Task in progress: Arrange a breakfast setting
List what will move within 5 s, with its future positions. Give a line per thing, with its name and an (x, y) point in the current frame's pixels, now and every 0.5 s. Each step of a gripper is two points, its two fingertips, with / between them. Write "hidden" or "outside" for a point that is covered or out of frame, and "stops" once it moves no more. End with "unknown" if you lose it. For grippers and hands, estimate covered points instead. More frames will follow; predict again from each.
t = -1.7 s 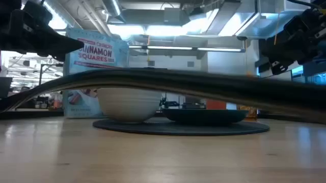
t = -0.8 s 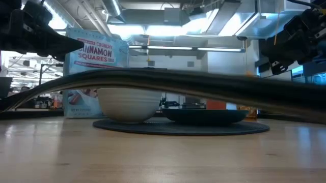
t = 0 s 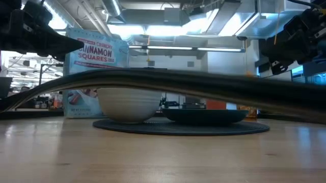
light blue cereal bag: (96, 74) (96, 74) (96, 74) (96, 74) (96, 74) (96, 74) (96, 74) (96, 74) (99, 72) (120, 37) (157, 0)
robot's left gripper: (84, 45)/(84, 45) (84, 45)/(84, 45) (79, 18)/(79, 18) (84, 9)/(84, 9) (71, 19)/(72, 18) (62, 49)/(69, 44) (60, 56)/(74, 51) (68, 63)/(81, 61) (82, 62)/(83, 62) (100, 19)/(100, 19) outside
robot's right gripper: (263, 51)/(263, 51) (251, 46)/(251, 46) (252, 50)/(252, 50) (253, 37)/(253, 41) (255, 28)/(254, 45) (253, 35)/(254, 52) (253, 35)/(254, 52) (252, 36)/(253, 53) (252, 33)/(251, 48) (225, 4)/(228, 17) outside

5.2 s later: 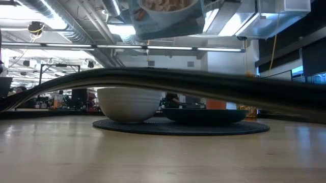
light blue cereal bag: (166, 0) (166, 0) (162, 0) (154, 0) (145, 0) (127, 4) (107, 15) (103, 30) (100, 36) (98, 38) (97, 41)
robot's left gripper: outside outside outside outside outside (103, 4)/(101, 1) (72, 20)/(65, 19) (79, 26)/(71, 28) (85, 30)/(77, 31) (96, 25)/(88, 28) (106, 22)/(98, 26)

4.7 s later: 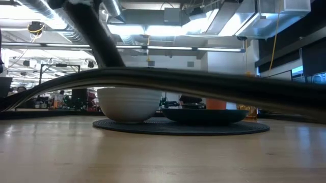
light blue cereal bag: (97, 39) (97, 42) (98, 44) (101, 44) (105, 42) (105, 42) (107, 42) (109, 42) (107, 42) (107, 41) (111, 40)
robot's left gripper: (100, 25)/(91, 28) (109, 21)/(101, 24) (113, 17)/(105, 21) (115, 15)/(107, 19) (118, 13)/(110, 17) (122, 13)/(114, 17) (123, 12)/(115, 17) (123, 12)/(115, 17) (123, 12)/(115, 16) (126, 9)/(118, 14) (130, 8)/(122, 12)

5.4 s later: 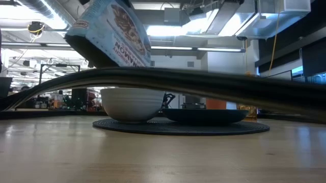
light blue cereal bag: (110, 40) (113, 41) (112, 42) (113, 44) (113, 45) (111, 44) (108, 45) (108, 43) (114, 36) (120, 29) (112, 29)
robot's left gripper: (131, 6)/(123, 11) (131, 10)/(124, 14) (132, 11)/(125, 15) (131, 13)/(123, 17) (131, 13)/(123, 17) (127, 14)/(119, 18) (125, 13)/(118, 17) (119, 18)/(111, 21) (115, 19)/(107, 22) (95, 24)/(88, 27) (84, 24)/(83, 25)
robot's right gripper: outside outside outside outside outside/(217, 1) outside/(217, 1) outside/(218, 3) outside/(218, 3) outside/(218, 3) outside/(217, 0) outside

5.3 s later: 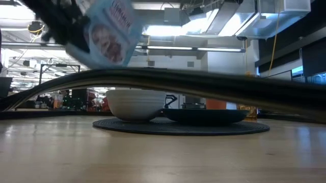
light blue cereal bag: (105, 29) (96, 54) (89, 74) (89, 74) (87, 74) (85, 74) (93, 76) (105, 81) (111, 90) (116, 99) (116, 99)
robot's left gripper: (85, 54)/(91, 52) (75, 90)/(82, 90) (69, 101)/(77, 101) (67, 86)/(82, 86) (75, 57)/(89, 57) (79, 22)/(92, 20) outside (121, 4)/outside (129, 31)/(134, 29) (161, 48)/(171, 45) (158, 68)/(168, 69)
robot's right gripper: outside outside outside (223, 20)/(229, 27) (225, 18)/(232, 26) (226, 19)/(233, 26) (249, 33)/(257, 37) (250, 33)/(258, 37) (248, 33)/(257, 37) (243, 35)/(252, 39) (251, 38)/(260, 40)

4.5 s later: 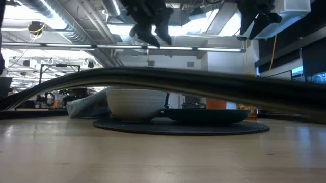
light blue cereal bag: (116, 99) (116, 99) (116, 99) (116, 99) (116, 99) (116, 99) (120, 76) (133, 55) (154, 58) (155, 61) (151, 69)
robot's left gripper: (161, 48)/(171, 45) (158, 68)/(168, 69) (157, 70)/(162, 71) (167, 63)/(169, 62) (139, 19)/(140, 18) (128, 11)/(129, 10) (125, 16)/(126, 15) (112, 3)/outside (122, 24)/(127, 17) (134, 14)/(137, 11) (141, 35)/(142, 34)
robot's right gripper: (243, 35)/(252, 39) (251, 38)/(260, 40) (252, 38)/(260, 40) (240, 35)/(248, 38) (177, 39)/(183, 52) (151, 61)/(157, 72) (138, 60)/(139, 61) (150, 17)/(150, 17) (152, 23)/(152, 23) (151, 22)/(151, 22) (145, 27)/(145, 27)

